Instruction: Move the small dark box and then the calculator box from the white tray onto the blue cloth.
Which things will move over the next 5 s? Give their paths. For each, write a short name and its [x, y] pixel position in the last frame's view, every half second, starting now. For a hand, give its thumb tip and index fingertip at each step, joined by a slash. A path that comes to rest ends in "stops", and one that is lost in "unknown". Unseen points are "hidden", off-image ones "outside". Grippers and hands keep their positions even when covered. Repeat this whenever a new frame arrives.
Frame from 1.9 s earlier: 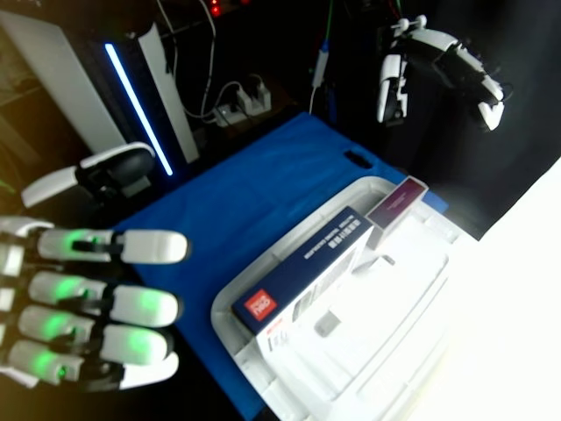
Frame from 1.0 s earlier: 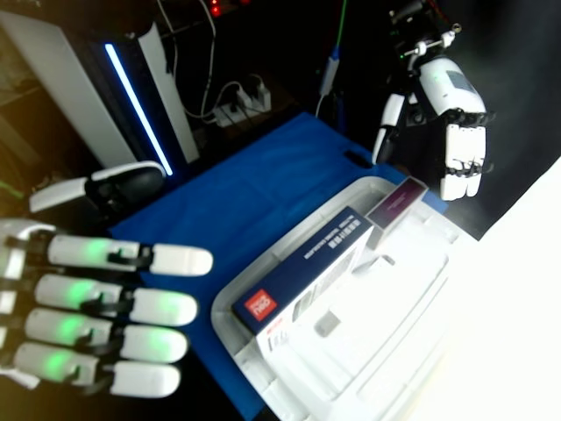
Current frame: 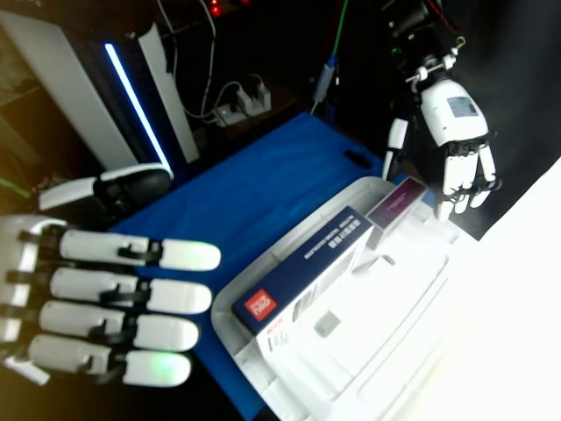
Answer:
small dark purple and white mouse box: [396, 211] [396, 211] [393, 197] [377, 171] [344, 141] [318, 154] [312, 162] [308, 167] stops
left robot hand: [169, 175]/[219, 257] [163, 166]/[215, 249] [162, 162]/[211, 247] [163, 160]/[214, 245] [168, 159]/[222, 238] [169, 154]/[226, 226] [171, 155]/[227, 226] [172, 156]/[226, 224] [196, 180]/[260, 256] [227, 211]/[302, 298] [258, 241]/[344, 340]
right robot hand: [386, 179]/[442, 219] [382, 189]/[423, 227] [384, 178]/[415, 209] [376, 151]/[398, 179] [351, 115]/[367, 149] [326, 130]/[339, 163] [321, 139]/[337, 171] [319, 145]/[333, 184] [322, 121]/[354, 147] [325, 91]/[382, 98] [328, 60]/[409, 48]

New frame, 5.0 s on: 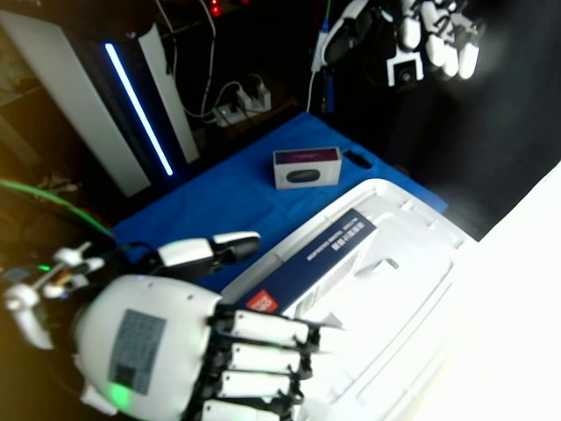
navy and white calculator box: [306, 281] [304, 278] [301, 275] [301, 270] [290, 218] [265, 178] [237, 168] [225, 177] [223, 183] [220, 189] [219, 190]
white plastic tray lid with handle: [356, 311] [356, 311] [356, 311] [356, 310] [346, 302] stops
left robot hand: [258, 241]/[344, 340] [258, 254]/[332, 330] [259, 266]/[321, 320] [260, 269]/[317, 309] [243, 216]/[311, 248] [230, 162]/[299, 183] [206, 146]/[256, 163] [197, 164]/[243, 182] [192, 170]/[237, 189] [188, 176]/[232, 196] [185, 176]/[235, 200]
right robot hand: [328, 60]/[409, 48] [325, 52]/[407, 37] [322, 44]/[404, 26] [317, 52]/[404, 26] [326, 73]/[409, 67] [332, 79]/[422, 74] [335, 79]/[436, 90] [337, 79]/[437, 91] [334, 80]/[432, 94] [331, 82]/[428, 97] [329, 83]/[425, 99]

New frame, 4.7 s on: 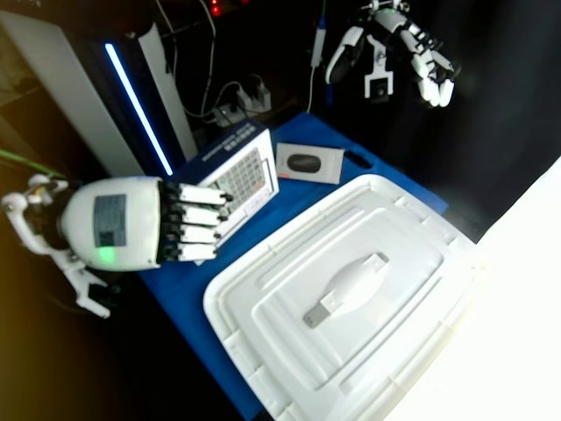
navy and white calculator box: [219, 191] [219, 189] [219, 187] [219, 188] [220, 197] [220, 200] [220, 201] [220, 199] [218, 203] [218, 208] [219, 214]
left robot hand: [186, 178]/[230, 199] [185, 175]/[238, 201] [185, 172]/[247, 203] [185, 168]/[254, 203] [192, 159]/[257, 193] [194, 150]/[259, 184] [180, 134]/[249, 166] [168, 117]/[244, 146] [168, 114]/[244, 141] [168, 112]/[244, 137] [167, 111]/[243, 135]
right robot hand: [330, 82]/[426, 98] [329, 83]/[425, 100] [328, 84]/[423, 102] [327, 85]/[422, 104] stops

